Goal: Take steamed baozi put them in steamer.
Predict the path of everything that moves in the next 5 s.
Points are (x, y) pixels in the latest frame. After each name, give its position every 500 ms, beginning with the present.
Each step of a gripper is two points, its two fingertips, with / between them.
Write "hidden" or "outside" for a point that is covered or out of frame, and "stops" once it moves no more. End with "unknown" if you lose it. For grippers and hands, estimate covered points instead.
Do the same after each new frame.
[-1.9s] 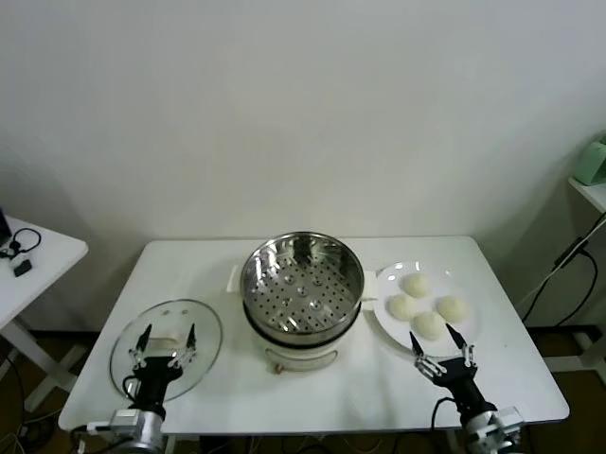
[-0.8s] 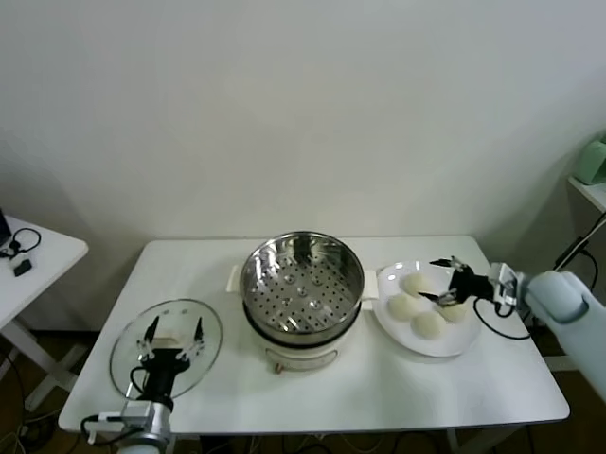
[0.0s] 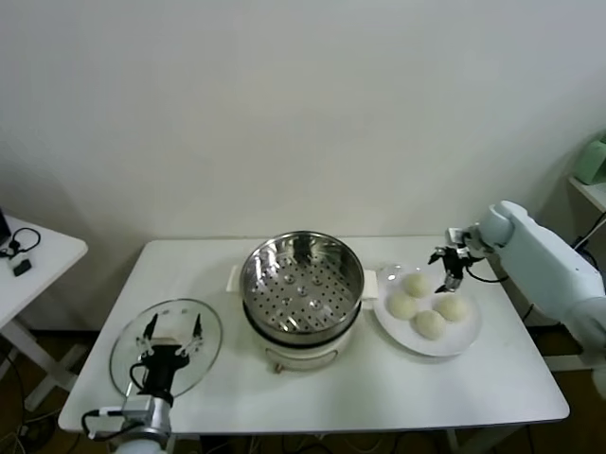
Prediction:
white baozi: (417, 285) (417, 285) (416, 285) (416, 283) (411, 253) (365, 227) (326, 247) (312, 260) stops
robot's left gripper: (155, 317)/(196, 317) (155, 319)/(196, 318) (154, 320)/(195, 319) (154, 322)/(194, 321) (151, 324)/(192, 322) (151, 325)/(192, 323) (150, 324)/(192, 323) (147, 327)/(188, 326) (147, 330)/(188, 328) (146, 329)/(188, 327) (147, 321)/(189, 320)
robot's right gripper: (426, 266)/(432, 295) (416, 270)/(423, 298) (412, 274)/(418, 299) (414, 273)/(420, 296) (404, 243)/(414, 263) (349, 216)/(366, 235) (308, 250)/(332, 262) (299, 261)/(322, 268) (293, 266)/(322, 274) (302, 250)/(336, 260) (361, 229)/(383, 258)

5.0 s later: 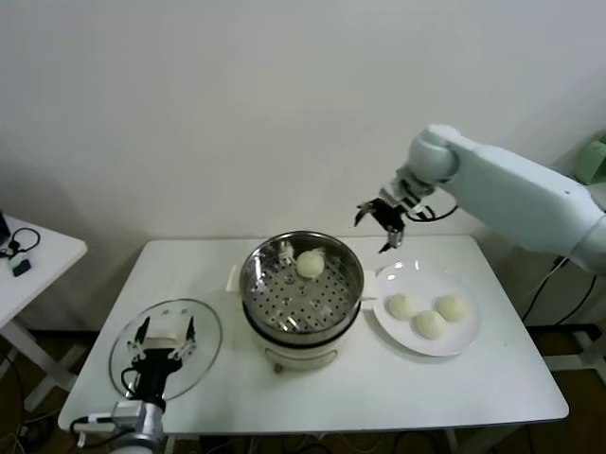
white baozi: (402, 306) (402, 306) (402, 306) (402, 306) (402, 306) (399, 299) (388, 273) (355, 221) (302, 245) (279, 280) (277, 288)
robot's left gripper: (147, 321)/(189, 320) (146, 320)/(188, 319) (146, 324)/(188, 323) (147, 326)/(189, 324) (146, 326)/(187, 325) (145, 327)/(187, 325) (145, 326)/(188, 324) (151, 325)/(193, 324) (155, 326)/(197, 325) (161, 321)/(204, 321) (164, 323)/(206, 323)
robot's right gripper: (361, 229)/(383, 258) (404, 266)/(416, 296) (406, 288)/(415, 318) (400, 292)/(408, 321) (399, 295)/(405, 322) (398, 293)/(403, 315) (387, 260)/(390, 281) (350, 215)/(353, 237) (299, 242)/(302, 265) (279, 274)/(283, 297) (276, 280)/(281, 303)

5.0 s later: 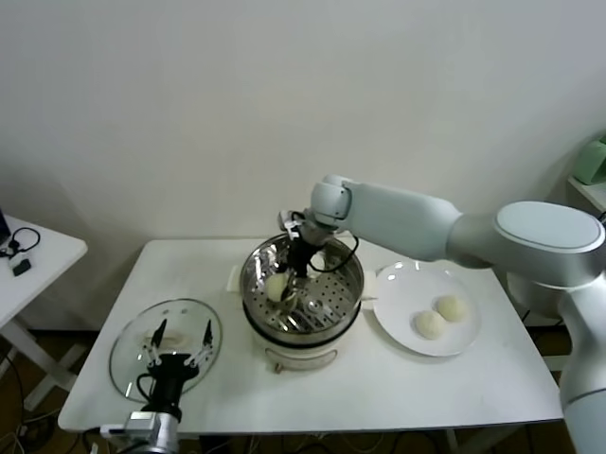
white baozi: (429, 324) (429, 324) (429, 324) (429, 324) (429, 324) (429, 324) (428, 324) (424, 312) (403, 263) (359, 249) (319, 278)
robot's left gripper: (164, 323)/(206, 323) (163, 324)/(205, 324) (162, 323)/(204, 322) (154, 323)/(196, 321) (146, 330)/(188, 327) (145, 335)/(188, 331) (145, 336)/(188, 332) (144, 337)/(187, 333) (144, 339)/(186, 336) (145, 343)/(187, 341) (145, 347)/(187, 344)
robot's right gripper: (276, 280)/(281, 303) (275, 277)/(281, 308) (302, 253)/(313, 284) (379, 248)/(394, 278) (416, 287)/(431, 317) (423, 309)/(437, 339) (420, 311)/(433, 340) (419, 310)/(430, 334) (395, 254)/(414, 275) (337, 238)/(367, 247) (301, 286)/(332, 282)

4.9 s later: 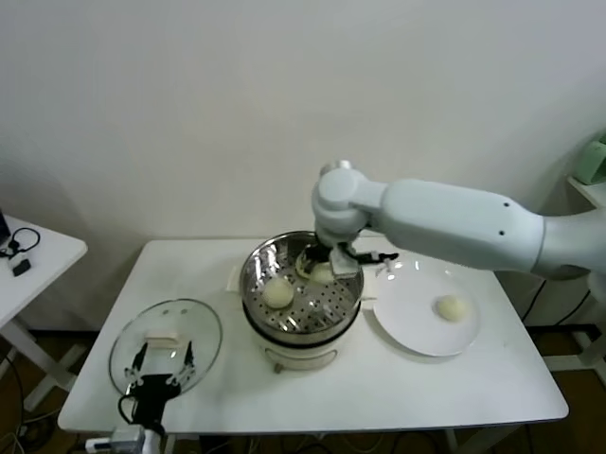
white baozi: (322, 270) (305, 309) (310, 315) stops
robot's left gripper: (144, 346)/(187, 344) (143, 345)/(186, 342) (145, 347)/(187, 343) (149, 347)/(190, 343) (151, 341)/(193, 338) (152, 337)/(193, 334) (152, 334)/(194, 331) (153, 337)/(194, 333) stops
robot's right gripper: (307, 277)/(337, 275) (288, 316)/(319, 308) (297, 327)/(327, 319) (292, 328)/(329, 319) (299, 299)/(337, 294) (355, 251)/(389, 273) (425, 261)/(443, 292) (458, 285)/(470, 316) (454, 294)/(465, 323) (449, 295)/(459, 324) (448, 297)/(455, 320)

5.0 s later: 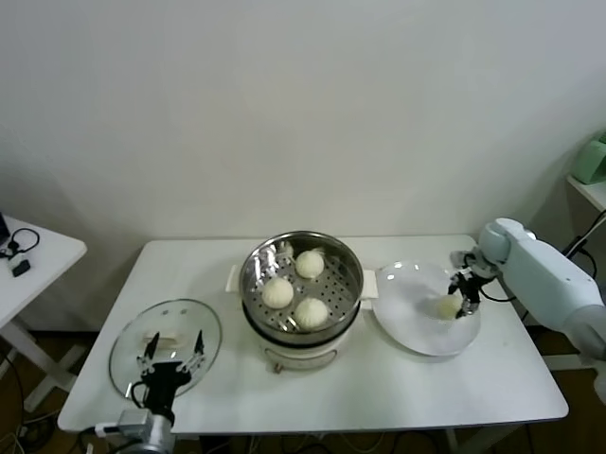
white baozi: (451, 306) (442, 288) (394, 238) (372, 256) (349, 274) (336, 285) stops
robot's left gripper: (157, 336)/(197, 333) (157, 337)/(198, 334) (162, 332)/(203, 332) (166, 331)/(208, 332) (168, 332)/(209, 332) (172, 336)/(214, 336) (174, 335)/(215, 335) (172, 337)/(213, 337) (171, 334)/(213, 335) (164, 324)/(206, 325) (162, 320)/(205, 322)
robot's right gripper: (448, 297)/(455, 320) (440, 282)/(446, 304) (395, 233)/(399, 254) (346, 237)/(350, 259) (332, 267)/(336, 289) (336, 279)/(341, 301) (338, 275)/(343, 297) (336, 270)/(343, 300) (332, 255)/(339, 286) (334, 228)/(335, 261) (371, 215)/(358, 247)

